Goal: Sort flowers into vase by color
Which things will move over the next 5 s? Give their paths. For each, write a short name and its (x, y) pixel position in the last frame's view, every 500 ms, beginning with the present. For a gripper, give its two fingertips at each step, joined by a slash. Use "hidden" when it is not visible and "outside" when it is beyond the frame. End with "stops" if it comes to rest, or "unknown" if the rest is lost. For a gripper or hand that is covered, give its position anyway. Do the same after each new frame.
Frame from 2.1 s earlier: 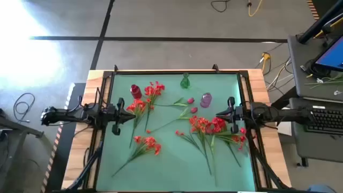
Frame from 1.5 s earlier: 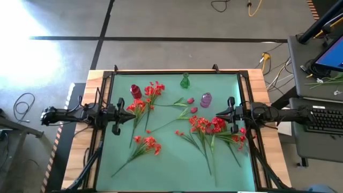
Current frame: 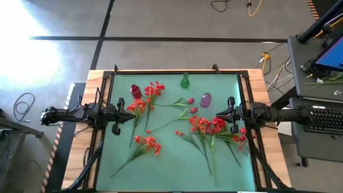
red flower bunch: (198, 137) (198, 137) (198, 137) (198, 137) (198, 137) (198, 137) (198, 137) (198, 137) (197, 137) (193, 137) (189, 137)
robot's left gripper: (136, 117)/(136, 117) (133, 113)/(133, 113) (113, 100)/(113, 100) (103, 95)/(103, 95) (131, 100)/(131, 100) (150, 115)/(150, 115) (145, 138)/(145, 138) stops
robot's right gripper: (215, 117)/(215, 117) (216, 112)/(216, 112) (215, 112)/(215, 112) (214, 110)/(214, 110) (209, 115)/(210, 114) (208, 132)/(209, 132) (206, 146)/(208, 143) (201, 146)/(208, 138) (196, 149)/(203, 142) (196, 146)/(199, 143) (197, 144)/(197, 144)

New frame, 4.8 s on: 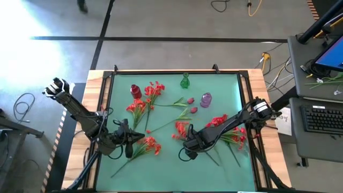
red flower bunch: (190, 138) (188, 135) (175, 116) (169, 89) (180, 75) (191, 60) (196, 46) (193, 48) (194, 53) (186, 60) (187, 59)
robot's left gripper: (145, 136)/(145, 136) (145, 136)/(145, 136) (148, 134)/(148, 134) (152, 139)/(152, 139) (146, 125)/(146, 125) (144, 124)/(144, 124) (144, 123)/(144, 123) (144, 120)/(144, 120) (144, 120)/(144, 120) (144, 120)/(144, 120) (143, 124)/(143, 124)
robot's right gripper: (197, 145)/(197, 144) (196, 142)/(196, 142) (182, 124)/(182, 124) (169, 98)/(170, 98) (176, 84)/(176, 84) (181, 65)/(181, 65) (190, 54)/(190, 54) (189, 56)/(189, 56) (188, 59)/(190, 57) (187, 65)/(191, 62) (189, 73)/(195, 69)

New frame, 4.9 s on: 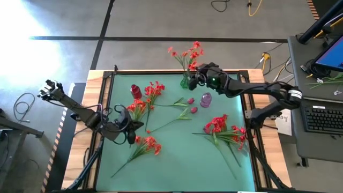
purple tulip: (178, 118) (178, 118) (178, 118) (178, 118) (178, 118) (178, 118) (175, 115) (160, 101) (154, 90) (148, 79) (143, 69)
robot's left gripper: (144, 124)/(144, 124) (143, 128)/(143, 128) (155, 124)/(156, 128) (168, 118)/(169, 123) (175, 119)/(176, 124) (177, 117)/(178, 120) (175, 116)/(175, 116) (161, 101)/(161, 101) (145, 76)/(145, 76) (141, 69)/(141, 69) (144, 70)/(144, 70)
robot's right gripper: (188, 72)/(194, 67) (190, 84)/(195, 78) (187, 101)/(190, 94) (191, 111)/(193, 104) (191, 112)/(194, 105) (192, 112)/(195, 105) (194, 112)/(197, 105) (196, 107)/(199, 100) (189, 109)/(191, 102) stops

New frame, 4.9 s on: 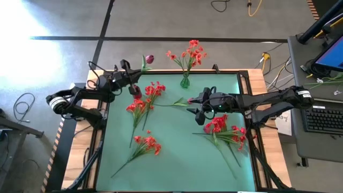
purple tulip: (143, 70) (142, 69) (142, 68) (142, 68) (142, 68) (141, 69) (138, 70) (133, 71) stops
robot's left gripper: (144, 70)/(144, 70) (143, 69)/(143, 69) (142, 70)/(142, 70) (142, 71)/(142, 71) (142, 71)/(142, 71) (142, 71)/(143, 72) (140, 67)/(142, 71) (136, 69)/(138, 73) (133, 78)/(134, 82) (146, 99)/(145, 102) (150, 113)/(150, 115)
robot's right gripper: (187, 109)/(190, 102) (187, 109)/(190, 102) (187, 108)/(190, 101) (187, 108)/(190, 101) (187, 108)/(189, 101) (187, 108)/(189, 101) (187, 108)/(189, 101) (187, 108)/(189, 101) (187, 108)/(189, 101) (191, 123)/(192, 117) (203, 136)/(206, 131)

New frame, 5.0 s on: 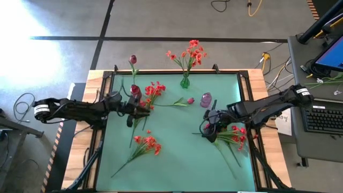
red flower bunch: (228, 136) (228, 136) (228, 136) (228, 136) (228, 136) (225, 131) (222, 125) (218, 115) (215, 110) (212, 109) (211, 108)
purple tulip: (218, 147) (218, 147) (218, 147) (218, 147) (218, 147) (214, 143) (210, 139) (204, 131) (196, 129) (190, 127) (188, 124)
robot's left gripper: (150, 113)/(150, 115) (143, 127)/(143, 129) (150, 124)/(150, 127) (154, 120)/(154, 122) (158, 120)/(158, 123) (163, 121)/(163, 124) (166, 120)/(166, 123) (165, 120)/(165, 123) (166, 118)/(166, 121) (166, 119)/(166, 122) (172, 126)/(171, 131)
robot's right gripper: (203, 136)/(206, 131) (221, 145)/(225, 140) (229, 150)/(235, 145) (228, 143)/(230, 136) (229, 141)/(230, 135) (233, 137)/(233, 137) (230, 125)/(230, 125) (219, 117)/(219, 117) (214, 112)/(214, 112) (215, 115)/(215, 115) (213, 110)/(213, 110)

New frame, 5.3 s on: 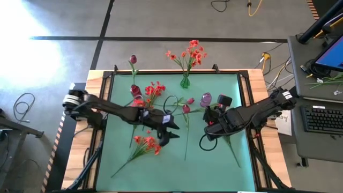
red flower bunch: (211, 108) (211, 109) (211, 109) (211, 108) (211, 110) (211, 111) (211, 117) (212, 131) (214, 139) stops
purple tulip: (187, 126) (187, 127) (187, 127) (185, 130) (186, 136) (186, 141) stops
robot's left gripper: (180, 128)/(180, 136) (187, 128)/(188, 135) (190, 126)/(192, 132) (191, 130)/(191, 131) (183, 136)/(183, 138) (181, 135)/(181, 142) (166, 131)/(165, 139) (165, 126)/(164, 133) (166, 124)/(165, 132) (173, 123)/(171, 132) (176, 127)/(175, 135)
robot's right gripper: (212, 111)/(212, 111) (211, 112)/(211, 112) (210, 112)/(210, 112) (210, 112)/(210, 112) (211, 112)/(211, 112) (214, 113)/(214, 113) (215, 116)/(215, 116) (216, 130)/(216, 130) (215, 140)/(215, 134) (208, 145)/(209, 139) (208, 152)/(213, 149)

